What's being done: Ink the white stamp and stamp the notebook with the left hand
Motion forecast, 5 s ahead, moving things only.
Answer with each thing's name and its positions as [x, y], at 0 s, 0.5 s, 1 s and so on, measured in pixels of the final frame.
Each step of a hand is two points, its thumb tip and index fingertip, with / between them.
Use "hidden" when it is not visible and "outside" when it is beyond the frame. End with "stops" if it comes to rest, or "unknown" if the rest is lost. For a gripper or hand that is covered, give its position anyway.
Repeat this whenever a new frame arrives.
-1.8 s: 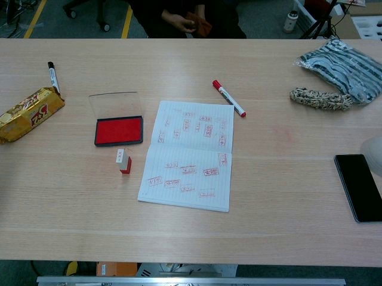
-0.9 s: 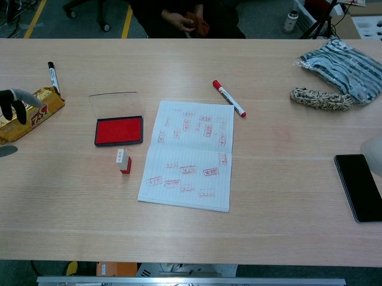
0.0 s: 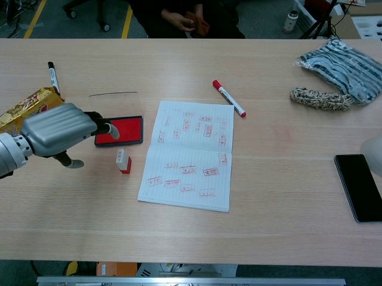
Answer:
white stamp with red base: [124, 161] [124, 161] [121, 161] [117, 161] [116, 161] stops
left robot hand: [82, 164]/[116, 137] [92, 170]/[126, 146] [94, 174]/[127, 153] [87, 172]/[117, 150] [84, 163]/[112, 139] [93, 164]/[116, 143] [102, 168]/[122, 151] [105, 167]/[122, 154] [107, 166]/[121, 156] [107, 165]/[118, 157] [108, 163]/[116, 159]

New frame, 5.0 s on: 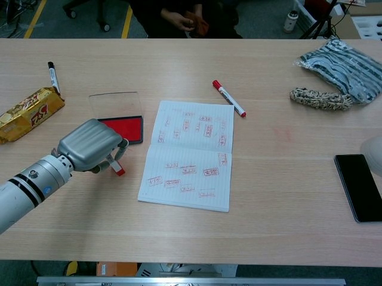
white stamp with red base: [115, 164] [112, 153] [110, 140] [111, 130] [112, 128] [114, 128] [115, 129] [128, 138] [146, 151] [156, 158] [157, 160]
left robot hand: [108, 163]/[116, 159] [105, 152]/[113, 148] [103, 140]/[112, 135] [105, 129]/[113, 124] [106, 128]/[114, 123] [108, 128]/[117, 124] [109, 128]/[118, 124] [121, 137]/[132, 132] [140, 149]/[151, 144] [150, 156]/[161, 152] [151, 159]/[162, 155]

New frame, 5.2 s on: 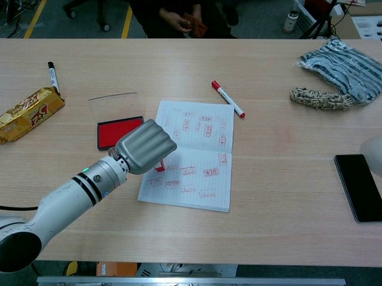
white stamp with red base: [158, 161] [158, 162] [156, 156] [164, 148] [170, 152] [171, 154] [172, 158] [170, 159] [161, 148] [156, 160] [158, 168]
left robot hand: [152, 160]/[162, 156] [152, 161]/[163, 157] [150, 154]/[161, 150] [157, 146]/[169, 142] [164, 150]/[175, 147] [164, 152]/[175, 149] [165, 157]/[177, 154] [164, 158]/[175, 155] [154, 146]/[166, 143] [150, 159]/[162, 155] [152, 167]/[164, 164]

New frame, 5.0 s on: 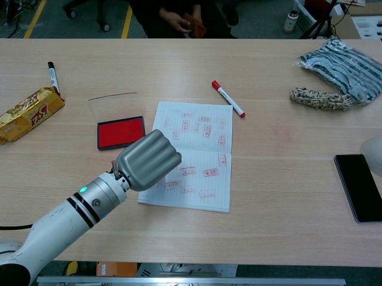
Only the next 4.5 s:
white stamp with red base: [158, 168] [156, 170] [158, 171] [151, 159] [125, 146] [111, 159] stops
left robot hand: [152, 167]/[164, 164] [150, 170]/[161, 167] [152, 171]/[163, 168] [144, 158]/[155, 154] [118, 144]/[131, 139] [104, 156]/[116, 150] [101, 154]/[122, 136] [81, 135]/[107, 100] [23, 126]/[34, 86] outside

